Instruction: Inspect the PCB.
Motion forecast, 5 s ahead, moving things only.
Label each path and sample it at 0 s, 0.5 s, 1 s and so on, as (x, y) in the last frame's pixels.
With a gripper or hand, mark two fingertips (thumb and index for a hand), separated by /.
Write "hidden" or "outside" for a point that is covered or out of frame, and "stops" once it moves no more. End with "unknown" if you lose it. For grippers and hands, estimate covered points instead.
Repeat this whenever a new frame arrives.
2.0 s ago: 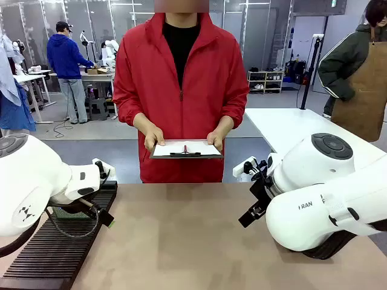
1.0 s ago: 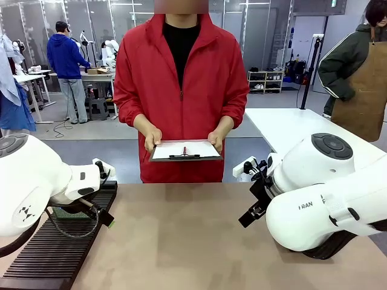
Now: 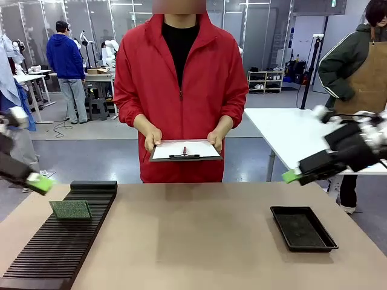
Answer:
robot's left gripper: (49, 189)/(47, 191) outside outside outside outside (23, 178)/(14, 162) (42, 190)/(38, 170) (36, 196)/(36, 174) (38, 208)/(53, 185) (50, 209)/(61, 188) (55, 212)/(61, 201)
robot's right gripper: (300, 182)/(287, 178) (374, 195)/(382, 177) outside outside stops

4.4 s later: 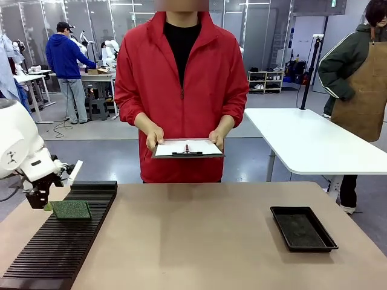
green circuit board: (71, 210) (71, 210) (71, 210) (71, 210) (70, 199) (53, 176) (59, 172) (79, 158) (100, 144) (112, 145) (111, 146)
robot's left gripper: (48, 209)/(60, 187) (54, 212)/(63, 195) (52, 217)/(58, 206) (55, 211)/(55, 210) (53, 205)/(53, 204) (40, 191)/(40, 191) (44, 191)/(44, 191) (62, 180)/(62, 180) (98, 155)/(98, 155) (110, 153)/(110, 154) (109, 154)/(109, 155)

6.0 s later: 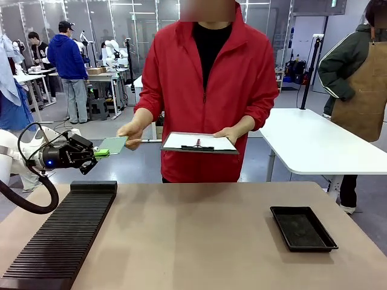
green circuit board: (112, 146) (112, 146) (112, 146) (112, 146) (113, 145) (127, 131) (159, 104) (182, 107) (198, 110) (204, 108) (202, 105)
clipboard with white paper: (200, 143) (196, 137) (193, 133) (187, 134) (185, 135) (191, 138) (194, 138) (195, 138) (197, 141) stops
red pen: (198, 143) (195, 136) (192, 130) (186, 133) (184, 134) (190, 138) (192, 138) (194, 137) (196, 140) stops
hand on the left: (118, 134)/(126, 145) (101, 142)/(107, 141) (110, 140)/(99, 143) (110, 140)/(99, 143) (113, 139)/(102, 142) (126, 124)/(112, 128) (150, 97)/(149, 103) (172, 102)/(173, 108) (183, 105)/(188, 113) (188, 103)/(194, 112) (190, 101)/(195, 108)
hand on the right: (214, 135)/(226, 144) (210, 129)/(222, 139) (205, 125)/(211, 139) (202, 127)/(211, 140) (203, 128)/(214, 139) (208, 130)/(219, 140) (210, 130)/(220, 142) (212, 130)/(220, 144) (214, 133)/(223, 145) stops
robot's left gripper: (109, 154)/(109, 155) (109, 154)/(109, 155) (109, 154)/(109, 155) (109, 154)/(109, 155) (104, 147)/(109, 163) (103, 151)/(108, 169) (99, 150)/(106, 175) (99, 151)/(106, 176) (99, 151)/(106, 176) (99, 151)/(106, 176) (69, 147)/(78, 173)

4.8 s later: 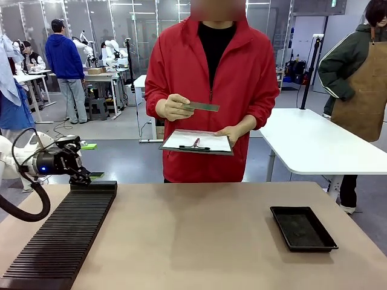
green circuit board: (201, 106) (202, 103) (203, 104) (206, 108) (224, 108) (233, 132) (236, 142) (237, 145) (235, 144) (238, 142) (239, 143)
clipboard with white paper: (197, 142) (195, 140) (195, 138) (198, 139) (205, 141) (212, 144) (213, 146) (213, 148) (216, 149) (219, 148) (221, 147)
red pen: (197, 143) (195, 140) (194, 138) (197, 140) (205, 141) (212, 143) (213, 146) (213, 148) (215, 149) (218, 148) (220, 147)
hand on the left: (189, 102)/(193, 109) (191, 98)/(196, 105) (192, 99)/(196, 106) (191, 100)/(195, 108) (206, 99)/(209, 109) (219, 123)/(217, 132) (224, 134)/(220, 143) (227, 138)/(221, 148) (226, 138)/(219, 148) (229, 137)/(223, 145) (230, 138)/(224, 146)
hand on the right: (215, 134)/(226, 144) (214, 133)/(224, 143) (213, 131)/(223, 142) (214, 132)/(226, 142) (219, 133)/(231, 142) (222, 130)/(232, 141) (223, 133)/(232, 143) (224, 137)/(234, 145) (229, 139)/(239, 147) (232, 138)/(242, 146) (232, 137)/(242, 146)
robot's left gripper: (94, 149)/(101, 174) outside/(14, 183) outside outside stops
robot's right gripper: outside outside outside outside outside outside outside outside (340, 184)/(336, 153) (283, 169)/(277, 136) (254, 157)/(252, 123)

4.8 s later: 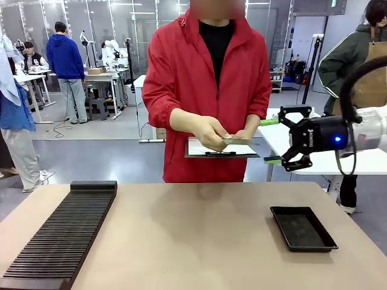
clipboard with white paper: (221, 147) (221, 147) (221, 147) (221, 148) (221, 149) (221, 149) (219, 149) (217, 150) (214, 152) (211, 153) (207, 152)
red pen: (220, 147) (220, 147) (220, 148) (221, 149) (221, 149) (221, 150) (219, 150) (216, 151) (212, 153) (209, 154) (204, 153)
hand on the left: (230, 138)/(225, 146) (230, 139)/(223, 147) (229, 139)/(223, 147) (228, 139)/(222, 147) (229, 135)/(221, 145) (229, 137)/(222, 147) (229, 137)/(222, 147) (216, 133)/(215, 146) (200, 128)/(206, 145) (188, 126)/(199, 144) (194, 135)/(197, 145)
hand on the right: (233, 137)/(242, 146) (231, 137)/(242, 146) (231, 137)/(242, 146) (232, 137)/(242, 146) (232, 137)/(242, 147) (232, 138)/(242, 147) (231, 138)/(240, 147) (226, 138)/(236, 147) (220, 139)/(231, 147) (215, 140)/(227, 148) (213, 140)/(225, 147)
robot's right gripper: (264, 160)/(261, 125) (245, 157)/(242, 122) (234, 149)/(234, 139) (232, 147)/(232, 141) (233, 149)/(233, 148) stops

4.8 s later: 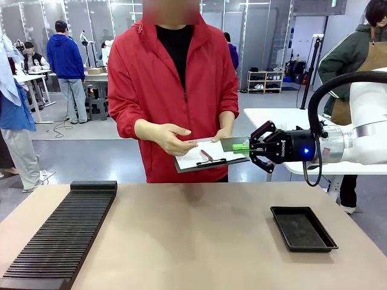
green circuit board: (236, 145) (237, 142) (287, 163) (302, 189) (312, 203) (312, 201) (306, 209) (300, 218) (299, 222) (300, 225) (301, 226)
clipboard with white paper: (209, 155) (204, 149) (192, 141) (196, 139) (198, 137) (198, 138) (197, 139) (195, 140) (203, 143) (202, 148) (197, 149)
red pen: (207, 155) (201, 149) (191, 135) (195, 123) (196, 117) (192, 119) (192, 119) (192, 119) (191, 123) (181, 129) (167, 131)
hand on the left: (190, 132)/(197, 144) (200, 138)/(197, 145) (193, 134)/(184, 139) (198, 125)/(194, 130) (200, 121)/(198, 126) (197, 123)/(195, 129) (197, 123)/(195, 129) (196, 123)/(195, 129) (195, 127)/(194, 133) (186, 132)/(184, 139) (173, 134)/(171, 140)
hand on the right: (213, 141)/(225, 149) (213, 138)/(226, 146) (212, 134)/(217, 143) (214, 133)/(219, 144) (215, 132)/(219, 145) (212, 132)/(216, 145) (210, 132)/(214, 145) (208, 132)/(212, 145) (214, 135)/(221, 145) (213, 138)/(223, 146) (207, 138)/(218, 147)
robot's right gripper: (233, 149)/(233, 148) (235, 147)/(235, 146) (290, 176)/(290, 175) (316, 212)/(316, 211) (314, 218)/(314, 217) (314, 213)/(313, 213) (300, 226)/(299, 225) (299, 233)/(294, 227) (307, 232)/(291, 218) (317, 222)/(296, 206) (320, 218)/(297, 203)

